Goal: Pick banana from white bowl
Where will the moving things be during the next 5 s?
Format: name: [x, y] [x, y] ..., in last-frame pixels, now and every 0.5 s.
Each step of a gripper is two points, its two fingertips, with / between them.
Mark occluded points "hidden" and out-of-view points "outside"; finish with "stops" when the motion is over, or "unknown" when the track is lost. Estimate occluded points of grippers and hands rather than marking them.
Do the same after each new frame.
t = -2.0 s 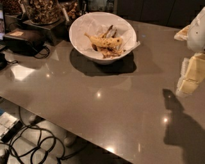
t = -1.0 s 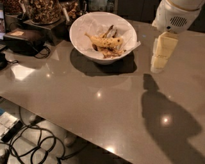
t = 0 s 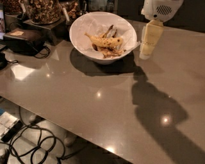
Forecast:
robot gripper: [144, 58]/[144, 49] [135, 48]/[135, 40] [129, 44]/[130, 37] [121, 40]/[121, 33] [112, 36]/[112, 30] [111, 38]/[110, 32] [109, 41]/[109, 33] [108, 45]/[108, 36] [107, 49]/[107, 38] stops

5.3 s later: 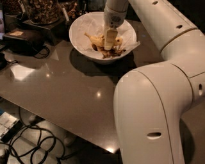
spotted yellow banana: [104, 41] [104, 41] [104, 41] [104, 41] [105, 40] [104, 36] [104, 34] [104, 34] [104, 35] [103, 36] [100, 38]
robot gripper: [108, 49]/[108, 38] [108, 49]/[108, 38] [108, 49]/[109, 38] [107, 46]/[107, 40] [106, 45]/[107, 39] [106, 42]/[106, 36] [105, 40]/[106, 34] [106, 40]/[106, 34] [106, 42]/[107, 35] [106, 43]/[106, 37] [103, 45]/[104, 38]

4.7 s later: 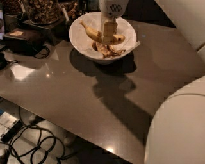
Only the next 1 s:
spotted yellow banana: [102, 36] [98, 38] [94, 38]
robot gripper: [105, 43]/[106, 37] [103, 45]/[103, 39] [100, 46]/[100, 39]

